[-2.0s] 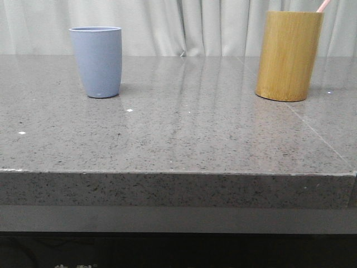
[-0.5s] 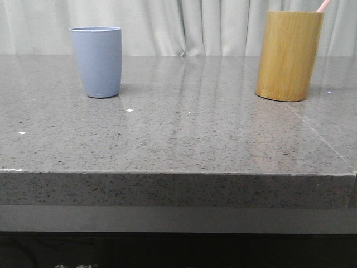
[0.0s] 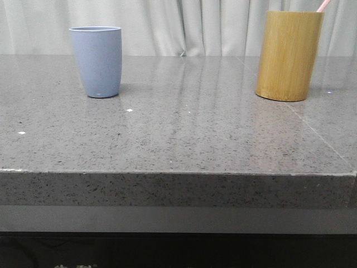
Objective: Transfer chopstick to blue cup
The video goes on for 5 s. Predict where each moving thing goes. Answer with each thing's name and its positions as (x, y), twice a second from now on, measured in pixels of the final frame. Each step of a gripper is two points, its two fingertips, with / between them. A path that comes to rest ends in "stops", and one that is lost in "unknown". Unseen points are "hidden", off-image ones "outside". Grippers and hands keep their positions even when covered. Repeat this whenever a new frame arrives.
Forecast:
blue cup: (98, 61) (98, 61) (98, 61) (98, 61) (98, 61) (99, 61) (102, 60) (117, 59) (151, 60) (186, 60) (200, 63)
black gripper: outside outside outside outside outside (60, 42)/(90, 42) (77, 47)/(84, 47) (91, 43)/(98, 43) (126, 43)/(132, 43) (160, 43)/(167, 43) (173, 43)/(188, 43)

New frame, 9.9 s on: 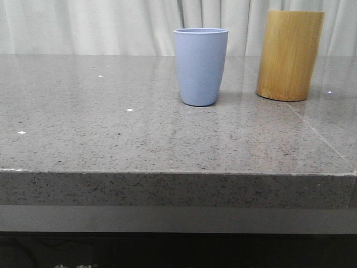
pink chopstick: hidden hidden (211, 15) (223, 27) (225, 29) stops

